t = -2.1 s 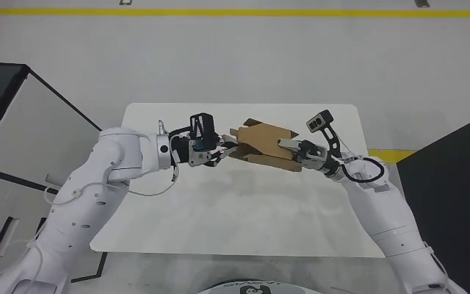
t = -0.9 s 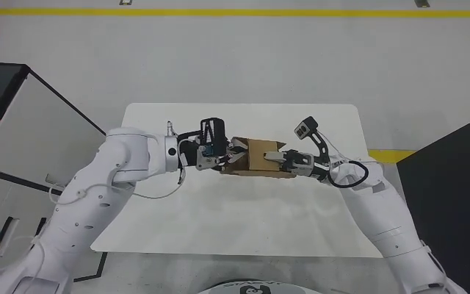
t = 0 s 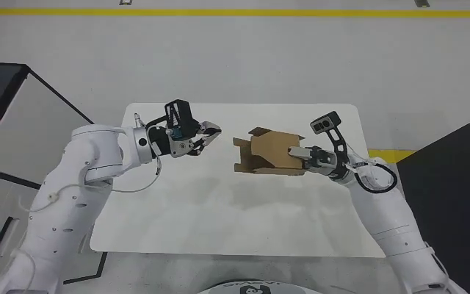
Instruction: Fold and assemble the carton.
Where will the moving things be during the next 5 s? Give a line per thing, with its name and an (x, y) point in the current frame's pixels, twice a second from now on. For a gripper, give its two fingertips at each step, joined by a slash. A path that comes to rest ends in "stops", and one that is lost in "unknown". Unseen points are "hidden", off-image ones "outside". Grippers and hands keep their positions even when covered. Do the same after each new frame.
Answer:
robot's left gripper: (222, 131)/(222, 131) (239, 144)/(239, 145) (245, 148)/(245, 149) (247, 153)/(247, 154) (250, 157)/(250, 158) (247, 155)/(247, 156) (248, 158)/(248, 158) (241, 145)/(241, 146) (247, 152)/(247, 153) (252, 159)/(252, 160) (250, 156)/(250, 156)
robot's right gripper: (285, 153)/(284, 153) (286, 150)/(285, 150) (279, 148)/(278, 149) (276, 149)/(276, 150) (273, 154)/(272, 154) (276, 153)/(275, 154) (276, 155)/(275, 155) (283, 149)/(283, 149) (278, 151)/(278, 151) (273, 153)/(272, 154) (273, 153)/(273, 153)

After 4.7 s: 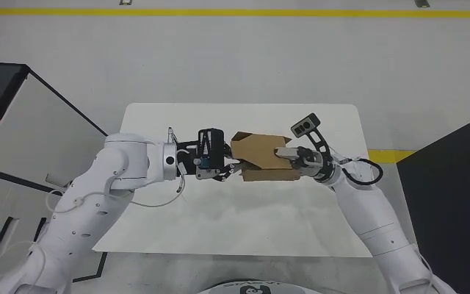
brown cardboard carton: (266, 157) (269, 148) (272, 139) (267, 144) (265, 149) (265, 150) (265, 150) (263, 152) (262, 152) (261, 153) (261, 156)
robot's left gripper: (252, 160)/(252, 160) (247, 152)/(247, 152) (244, 149)/(244, 149) (247, 151)/(247, 151) (248, 154)/(248, 155) (251, 158)/(251, 159) (251, 158)/(251, 158) (250, 156)/(250, 157) (252, 157)/(252, 157) (253, 158)/(253, 159) (246, 147)/(247, 148)
robot's right gripper: (272, 154)/(271, 154) (275, 151)/(275, 151) (278, 136)/(278, 136) (274, 143)/(273, 144) (272, 149)/(271, 149) (269, 151)/(268, 151) stops

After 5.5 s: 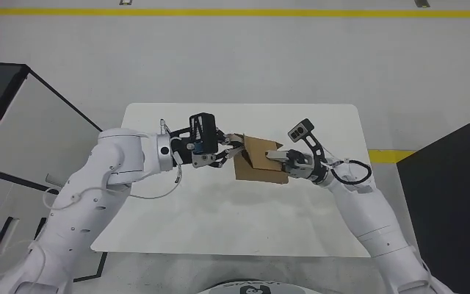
brown cardboard carton: (261, 159) (270, 160) (268, 159) (266, 157) (264, 157) (263, 158) (262, 160) stops
robot's left gripper: (247, 144)/(247, 144) (233, 127)/(234, 127) (233, 125)/(234, 125) (239, 129)/(239, 129) (245, 136)/(245, 137) (246, 143)/(246, 143) (243, 141)/(243, 142) stops
robot's right gripper: (263, 157)/(263, 157) (279, 154)/(278, 155) (278, 150)/(278, 150) (275, 148)/(274, 148) (271, 146)/(271, 146) (269, 149)/(269, 149) (269, 151)/(268, 151) (267, 152)/(266, 152) stops

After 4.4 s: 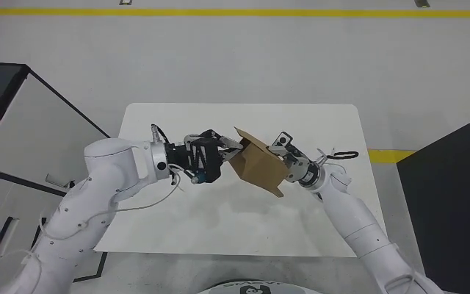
robot's left gripper: (243, 144)/(243, 145) (243, 146)/(243, 146) (244, 147)/(244, 147) (248, 154)/(248, 154) (252, 159)/(252, 160) (245, 149)/(245, 149) (245, 147)/(245, 147) (248, 150)/(248, 151) (248, 153)/(248, 153) stops

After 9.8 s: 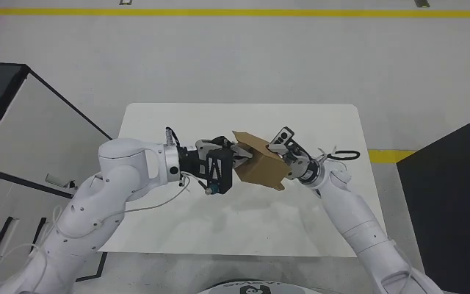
brown cardboard carton: (261, 161) (263, 159) (265, 157) (268, 156) (270, 158) stops
robot's left gripper: (252, 152)/(252, 153) (253, 150)/(253, 150) (247, 142)/(247, 143) (233, 126)/(233, 127) (244, 134)/(244, 135) (247, 142)/(247, 142) (251, 147)/(251, 147) (251, 145)/(251, 145) (251, 145)/(251, 145) (251, 145)/(251, 145) (261, 151)/(261, 151)
robot's right gripper: (264, 150)/(264, 151) (266, 149)/(265, 149) (272, 147)/(271, 147) (272, 147)/(272, 148) (266, 153)/(266, 154) (272, 152)/(271, 152) (278, 149)/(278, 149) stops

